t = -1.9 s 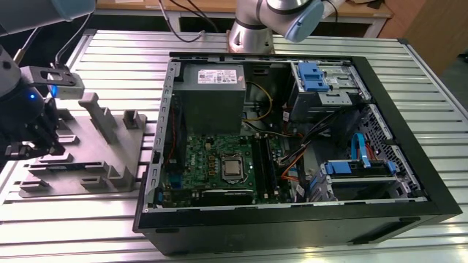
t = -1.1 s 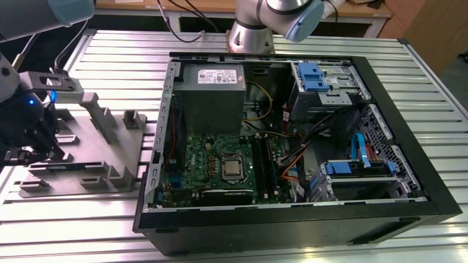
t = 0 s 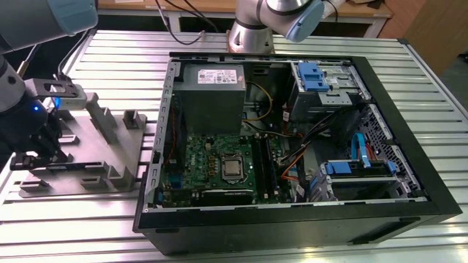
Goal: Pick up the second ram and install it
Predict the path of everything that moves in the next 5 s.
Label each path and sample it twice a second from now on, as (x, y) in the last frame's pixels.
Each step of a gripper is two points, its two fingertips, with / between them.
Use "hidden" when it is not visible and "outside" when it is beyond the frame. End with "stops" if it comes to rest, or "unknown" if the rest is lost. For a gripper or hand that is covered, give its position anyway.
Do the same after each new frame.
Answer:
gripper: (64, 164)/(64, 164) (65, 165)/(65, 165) (65, 165)/(65, 166) (67, 161)/(64, 170) (67, 160)/(63, 172) stops

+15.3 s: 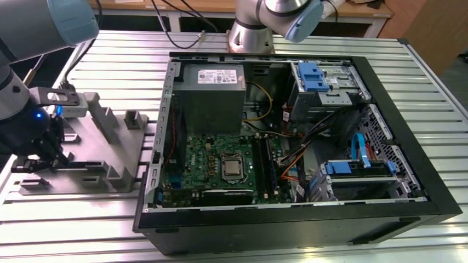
black RAM stick: (66, 165) (65, 165) (63, 164) (60, 160) (56, 156) (52, 152) (48, 148) (44, 144) (40, 140) (36, 136) (32, 131)
gripper: (66, 167)/(65, 167) (66, 167)/(65, 167) (64, 165)/(64, 166) (61, 162)/(60, 163) (56, 158)/(56, 159) (51, 154)/(51, 154) (47, 150)/(47, 150) (43, 146)/(43, 147) (39, 142)/(39, 143) (34, 138)/(34, 138) (30, 134)/(30, 135)

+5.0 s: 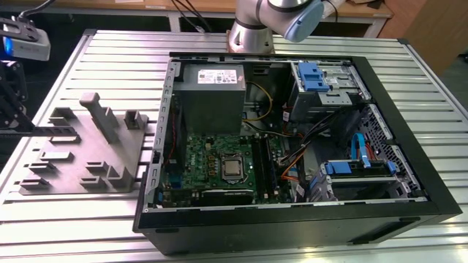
black RAM stick: (32, 131) (28, 128) (24, 124) (18, 118) (12, 111) (6, 103) (0, 95) (0, 91) (0, 91) (1, 90) (4, 90)
gripper: (30, 134)/(30, 135) (27, 131)/(26, 131) (23, 126)/(22, 127) (17, 121)/(16, 121) (9, 114)/(9, 114) (1, 106)/(1, 107) outside outside outside outside outside

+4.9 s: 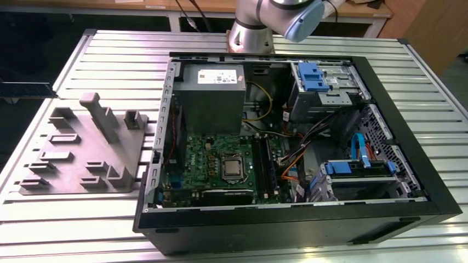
black RAM stick: (1, 90) (15, 90) (30, 90) (45, 91) (61, 91) (79, 91) (96, 91) (113, 91) (127, 91) (142, 91) (154, 91)
gripper: outside (10, 93)/(9, 94) (24, 93)/(23, 94) (41, 93)/(40, 94) (58, 93)/(57, 94) (74, 93)/(74, 93) (91, 93)/(91, 93) (108, 92)/(107, 93) (123, 92)/(123, 93) (138, 92)/(137, 93) (152, 92)/(152, 93)

